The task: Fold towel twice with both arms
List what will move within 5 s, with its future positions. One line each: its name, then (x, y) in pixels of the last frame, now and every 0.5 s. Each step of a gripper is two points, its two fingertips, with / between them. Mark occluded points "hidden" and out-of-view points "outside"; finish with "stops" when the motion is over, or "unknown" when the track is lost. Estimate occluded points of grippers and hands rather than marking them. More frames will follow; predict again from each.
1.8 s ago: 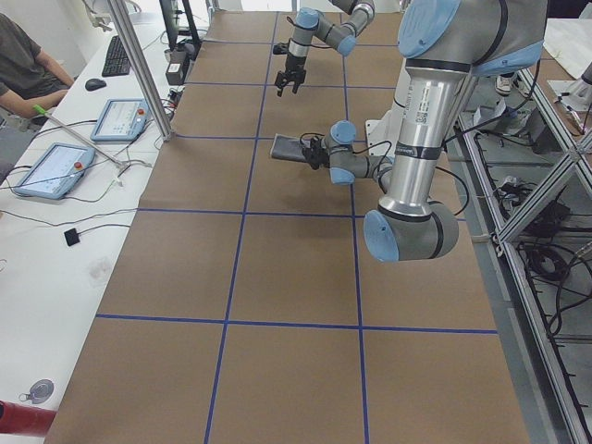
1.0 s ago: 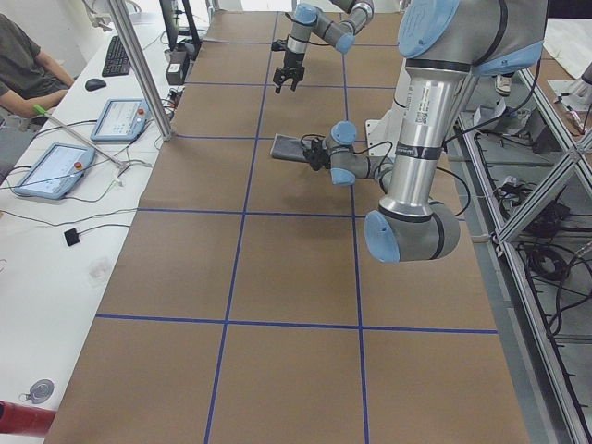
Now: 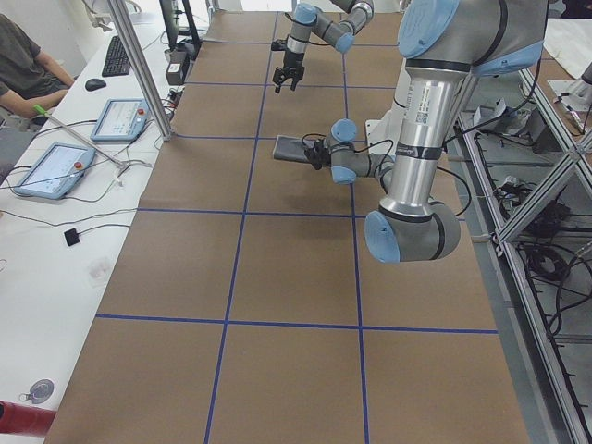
grey and pink towel: (299, 151) (299, 151) (294, 149) (284, 146) (276, 142) (272, 140) (269, 138) stops
robot's left gripper: (321, 160)/(321, 160) (323, 154)/(322, 154) (310, 148)/(310, 148) (289, 143)/(289, 143) (276, 133)/(276, 133) (260, 128)/(260, 127) (254, 126)/(254, 126) (253, 127)/(250, 124) (253, 123)/(241, 109) (260, 118)/(246, 103) (264, 139)/(249, 122)
robot's right gripper: (277, 92)/(292, 90) (277, 92)/(291, 90) (277, 92)/(291, 89) (276, 91)/(291, 88) (275, 86)/(289, 84) (271, 77)/(285, 75) (271, 76)/(285, 74) (271, 77)/(286, 74) (271, 77)/(286, 75) (275, 86)/(289, 83) (267, 109)/(283, 107)

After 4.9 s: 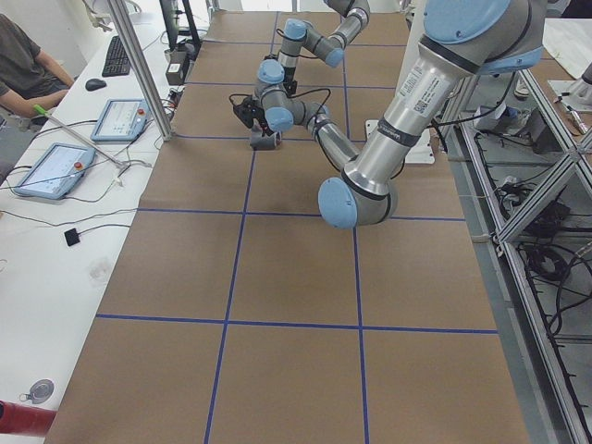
robot's right gripper: (270, 105)/(285, 103) (259, 120)/(275, 120) (259, 126)/(275, 126) (261, 129)/(277, 128) (262, 130)/(278, 129) (264, 131)/(277, 130) (266, 131)/(275, 131) (270, 129)/(275, 129) stops

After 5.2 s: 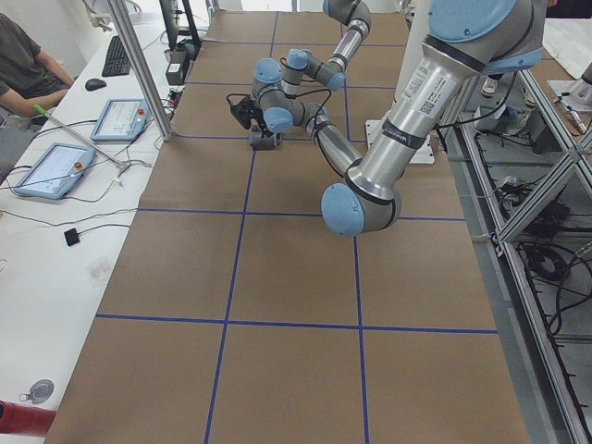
robot's right gripper: (274, 131)/(278, 130) (277, 129)/(277, 129) (275, 126)/(275, 126) (274, 121)/(274, 121) (276, 119)/(276, 119) (274, 119)/(279, 119) (268, 116)/(281, 116) (258, 120)/(275, 120) (254, 130)/(271, 131) (253, 134)/(270, 136) (256, 136)/(272, 137)

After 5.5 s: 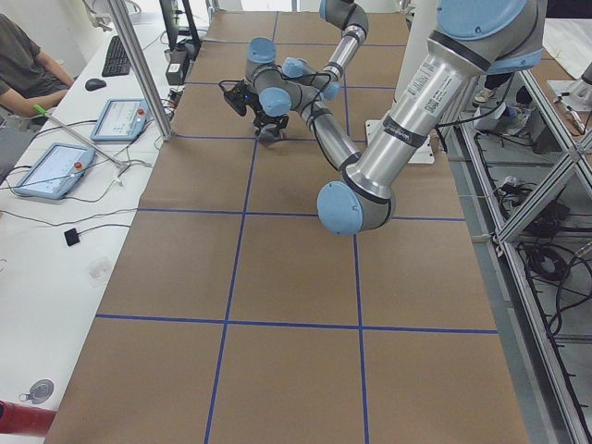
robot's left gripper: (260, 125)/(243, 108) (260, 125)/(243, 108) (260, 123)/(243, 106) (260, 121)/(243, 104) (259, 122)/(243, 105) (259, 121)/(243, 105) (260, 121)/(243, 104) (260, 121)/(243, 104) (259, 121)/(242, 104) (261, 135)/(248, 116) (270, 182)/(266, 160)
robot's right gripper: (257, 131)/(274, 132) (256, 125)/(273, 126) (257, 126)/(274, 126) (259, 126)/(275, 126) (254, 120)/(271, 121) (248, 124)/(265, 126) (252, 129)/(269, 131) (253, 130)/(270, 132) (249, 117)/(267, 118) (250, 87)/(266, 88) (257, 66)/(269, 64)

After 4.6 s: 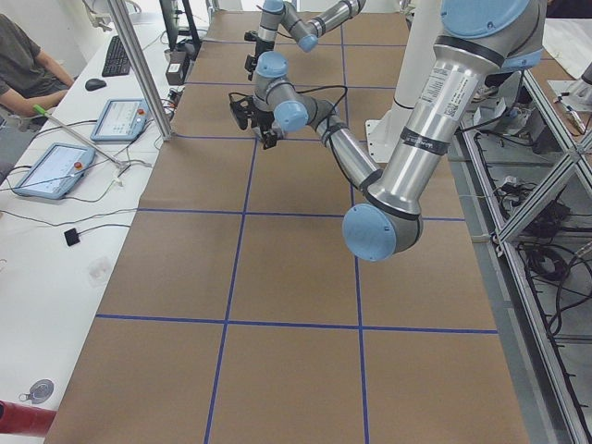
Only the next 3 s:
robot's left gripper: (264, 145)/(253, 125) (269, 194)/(268, 172) (270, 233)/(279, 211) (273, 249)/(285, 225) (276, 263)/(287, 236) (279, 270)/(285, 241) (274, 269)/(281, 240)
robot's right gripper: (250, 82)/(266, 81) (260, 60)/(271, 57) (272, 36)/(278, 32) (282, 24)/(283, 19) (284, 18)/(285, 12) stops

